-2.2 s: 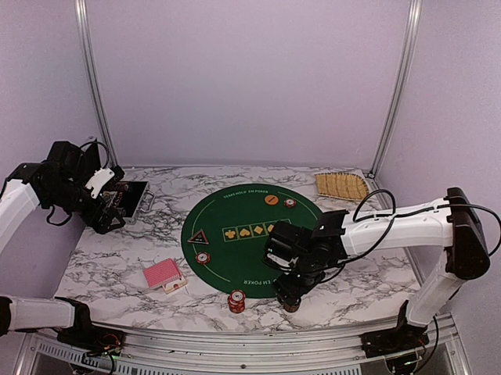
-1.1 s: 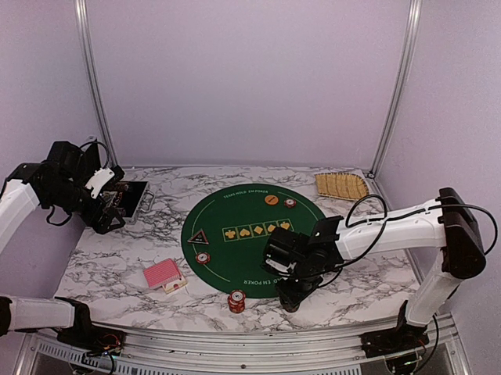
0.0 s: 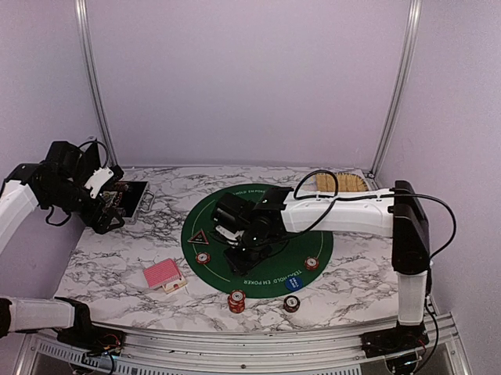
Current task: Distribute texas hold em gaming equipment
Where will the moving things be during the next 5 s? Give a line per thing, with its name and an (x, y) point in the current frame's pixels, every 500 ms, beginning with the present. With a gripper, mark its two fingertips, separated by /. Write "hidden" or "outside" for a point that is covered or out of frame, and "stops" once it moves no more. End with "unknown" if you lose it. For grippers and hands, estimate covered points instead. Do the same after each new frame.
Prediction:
black poker chips: (239, 270) (214, 270) stops
black poker chips: (291, 302) (291, 302) (291, 302) (291, 302) (291, 302) (291, 302) (291, 302) (291, 302) (291, 302) (290, 298) (282, 257)
robot's right gripper: (234, 272)/(244, 265) (206, 272)/(216, 265) (204, 274)/(215, 267) (204, 274)/(220, 263) (247, 270)/(271, 253) (282, 300)/(307, 283) (277, 303)/(297, 289) (281, 305)/(296, 294) (283, 306)/(295, 299) (284, 304)/(295, 297) (275, 260)/(287, 253)

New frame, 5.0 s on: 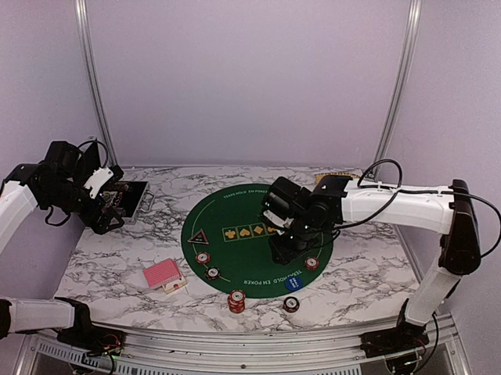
black poker chips: (282, 259) (277, 212) stops
robot's left gripper: (104, 204)/(122, 224) (104, 204)/(122, 224) (104, 204)/(122, 224) (103, 204)/(121, 223) (102, 204)/(121, 223) (94, 195)/(115, 215) (92, 195)/(115, 214) (93, 197)/(116, 215) (96, 199)/(119, 217) stops
robot's right gripper: (275, 260)/(287, 253) (273, 213)/(284, 210) (273, 211)/(283, 208) (273, 213)/(283, 210) (274, 211)/(284, 209) (268, 209)/(292, 203) (274, 196)/(301, 195) (294, 227)/(321, 227) (276, 283)/(305, 272) (277, 299)/(301, 290) (278, 303)/(298, 295)

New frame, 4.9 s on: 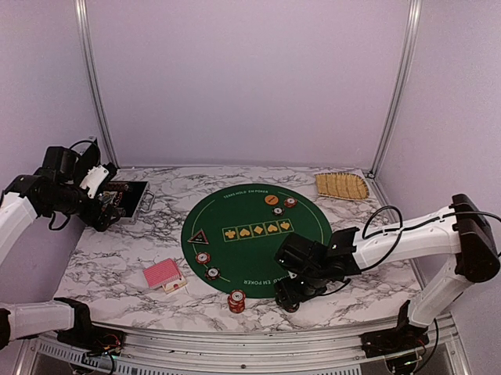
black poker chips: (291, 304) (291, 304) (291, 304) (294, 280) (303, 242) (317, 246) (321, 253) stops
robot's left gripper: (97, 200)/(119, 217) (97, 199)/(119, 217) (96, 197)/(118, 215) (96, 197)/(119, 215) (99, 202)/(120, 221) (100, 204)/(120, 224) (106, 213)/(124, 234) (118, 233)/(132, 256) (137, 258)/(146, 284) (145, 262)/(155, 288) (148, 266)/(156, 293)
robot's right gripper: (277, 302)/(298, 294) (281, 305)/(300, 298) (285, 305)/(296, 300) (282, 291)/(294, 286) (297, 240)/(309, 237) (317, 250)/(328, 248) (316, 252)/(327, 250) (312, 253)/(335, 250) (309, 222)/(338, 222) stops

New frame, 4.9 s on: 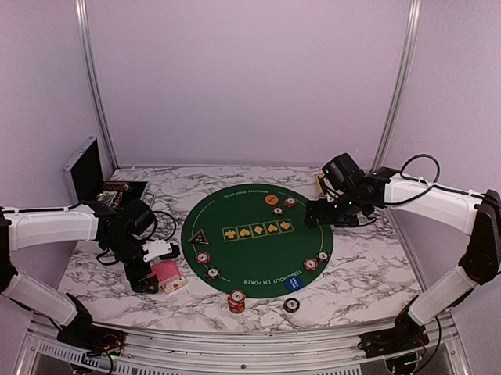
red-backed card deck: (161, 273) (161, 273) (161, 273) (161, 273) (162, 273) (163, 273) (164, 273) (162, 269) (167, 257) (174, 245) (175, 240)
red-backed playing card: (161, 272) (161, 272) (161, 272) (161, 272) (162, 272) (163, 271) (164, 271) (162, 267) (167, 254) (174, 243) (175, 237)
robot's left gripper: (148, 265)/(156, 292) (149, 268)/(158, 294) (149, 270)/(158, 296) (150, 268)/(159, 294) (151, 271)/(159, 293) (152, 273)/(158, 291) (151, 272)/(157, 289) (149, 268)/(155, 286) (154, 258)/(160, 276) (161, 246)/(167, 265) (163, 242)/(168, 261)
robot's right gripper: (305, 222)/(335, 222) (305, 221)/(335, 221) (305, 221)/(335, 221) (305, 221)/(335, 221) (303, 222)/(332, 222) (299, 224)/(329, 223) (294, 225)/(322, 225) (284, 224)/(312, 225) (269, 219)/(294, 225) (215, 236)/(235, 245) (190, 226)/(205, 238)

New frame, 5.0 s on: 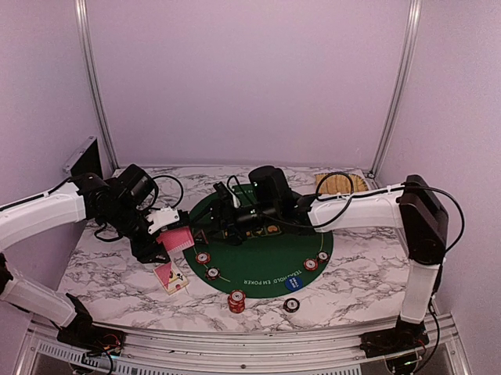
robot's left gripper: (163, 242)/(168, 261) (164, 240)/(169, 259) (163, 239)/(169, 259) (164, 238)/(169, 257) (161, 236)/(167, 260) (165, 229)/(172, 260) (171, 229)/(175, 260) (171, 233)/(175, 256) (171, 235)/(174, 255) stops
robot's right gripper: (190, 226)/(206, 238) (186, 229)/(199, 241) (184, 236)/(195, 247) (175, 233)/(183, 244) (172, 235)/(174, 238) (174, 238)/(176, 241) (173, 238)/(174, 241) (173, 238)/(174, 241) (172, 237)/(175, 243) (167, 236)/(172, 245) (169, 240)/(176, 248)

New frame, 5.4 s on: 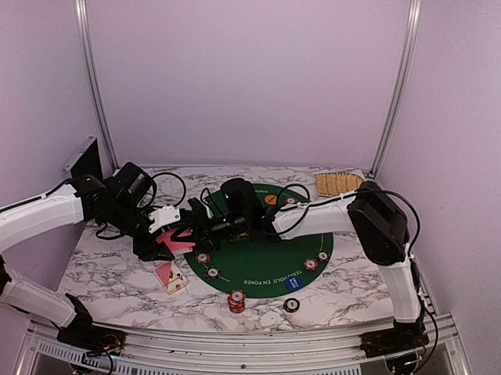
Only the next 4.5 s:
red-backed playing card: (176, 239) (177, 241) (177, 241) (177, 241) (178, 241) (178, 241) (185, 236) (195, 229) (201, 223) (203, 224)
robot's right gripper: (173, 238)/(180, 246) (179, 241)/(189, 252) (185, 240)/(190, 245) (193, 240)/(194, 240) (196, 232)/(203, 239) (187, 245)/(191, 249) (196, 242)/(196, 242) (216, 228)/(216, 228) (214, 221)/(214, 221) (207, 223)/(210, 226)

